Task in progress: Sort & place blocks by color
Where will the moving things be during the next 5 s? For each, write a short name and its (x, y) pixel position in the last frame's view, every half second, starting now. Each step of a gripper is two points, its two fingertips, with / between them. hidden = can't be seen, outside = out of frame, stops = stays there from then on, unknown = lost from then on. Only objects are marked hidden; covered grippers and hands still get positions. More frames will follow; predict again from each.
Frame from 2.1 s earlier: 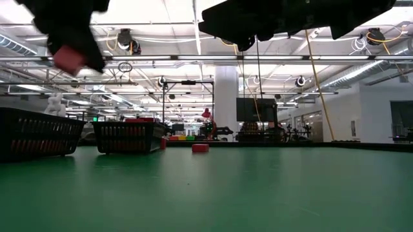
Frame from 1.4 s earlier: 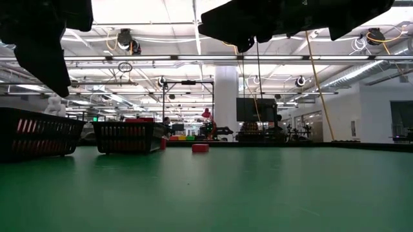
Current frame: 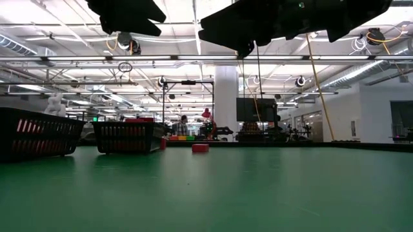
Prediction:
red block: (200, 148) (200, 148) (200, 148) (200, 148) (200, 148) (201, 148) (204, 148) (206, 148) (240, 149) (251, 149) (250, 149)
robot's left gripper: (161, 33)/(165, 20) (162, 33)/(167, 19) (162, 33)/(167, 19) (162, 43)/(173, 34) (152, 56)/(162, 52) (142, 40)/(151, 33) stops
robot's right gripper: (199, 27)/(198, 37) (199, 28)/(198, 38) (199, 33)/(199, 43) (197, 82)/(204, 87) (182, 113)/(190, 116) (185, 137)/(197, 137) (195, 141)/(210, 139) (214, 155)/(225, 149) (249, 140)/(249, 132) (245, 142)/(259, 138) (255, 158)/(262, 154)

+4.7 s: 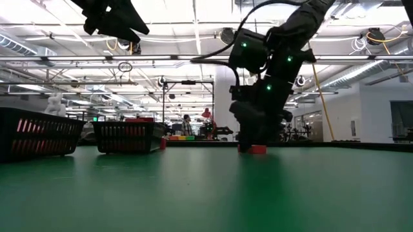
red block: (252, 149) (239, 143) (200, 114) (194, 86) (190, 61) (189, 41) (187, 39) (147, 39) (130, 81) hidden hidden
robot's left gripper: (141, 41)/(149, 33) (141, 41)/(149, 33) (146, 33)/(151, 27) (171, 24)/(167, 34) (184, 20)/(170, 32) (199, 34)/(186, 46) (199, 38)/(197, 41) (161, 41)/(160, 41) (133, 86)/(136, 86) (133, 89)/(143, 90) (157, 94)/(170, 89)
robot's right gripper: (243, 150)/(257, 147) (255, 158)/(259, 155) (190, 108)/(192, 110) (183, 65)/(181, 76) (184, 57)/(181, 70) (180, 26)/(176, 41) (182, 21)/(174, 46) (186, 30)/(176, 68) (182, 36)/(175, 71) (182, 35)/(176, 72) (209, 10)/(188, 58)

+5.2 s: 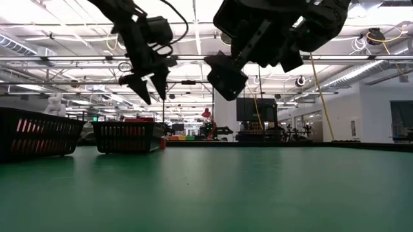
red block: (161, 144) (161, 144) (161, 144) (161, 144) (162, 144) (162, 144) (163, 142) (167, 127) (161, 106) (151, 114) hidden
robot's left gripper: (150, 104)/(164, 100) (155, 118)/(166, 119) (150, 121)/(169, 121) (151, 122)/(172, 121) (148, 138)/(168, 138) (153, 142)/(167, 142) (157, 142)/(165, 142) (166, 128)/(174, 127) (159, 104)/(164, 104) (143, 112)/(148, 112) (144, 107)/(149, 108)
robot's right gripper: (236, 8)/(206, 60) (238, 33)/(211, 80) (243, 31)/(215, 81) (248, 34)/(219, 85) (249, 36)/(220, 86) (250, 38)/(221, 88) (251, 39)/(222, 89) (251, 39)/(222, 88) (253, 42)/(224, 91) (259, 51)/(231, 100) (259, 51)/(230, 99)

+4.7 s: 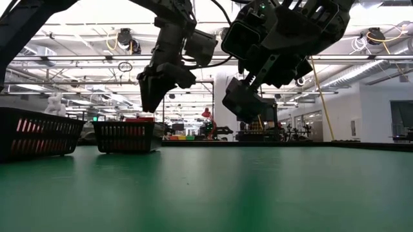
robot's left gripper: (143, 112)/(148, 112) (161, 88)/(167, 86) (170, 43)/(171, 37) (161, 45)/(161, 40) (153, 63)/(153, 58) (153, 61)/(153, 57) (153, 61)/(152, 57) (149, 70)/(148, 67) (130, 70)/(128, 66) (111, 72)/(108, 68) (102, 70)/(99, 65)
robot's right gripper: (259, 51)/(230, 100) (259, 52)/(229, 100) (230, 78)/(211, 112) (213, 81)/(200, 109) (208, 86)/(197, 110) (188, 84)/(187, 99) (214, 76)/(214, 84) (278, 93)/(278, 94) (311, 83)/(311, 83) (315, 79)/(315, 79) (320, 80)/(320, 80)

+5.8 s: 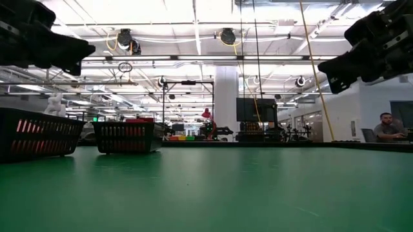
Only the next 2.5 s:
robot's left gripper: (93, 49)/(87, 45) (98, 57)/(93, 53) stops

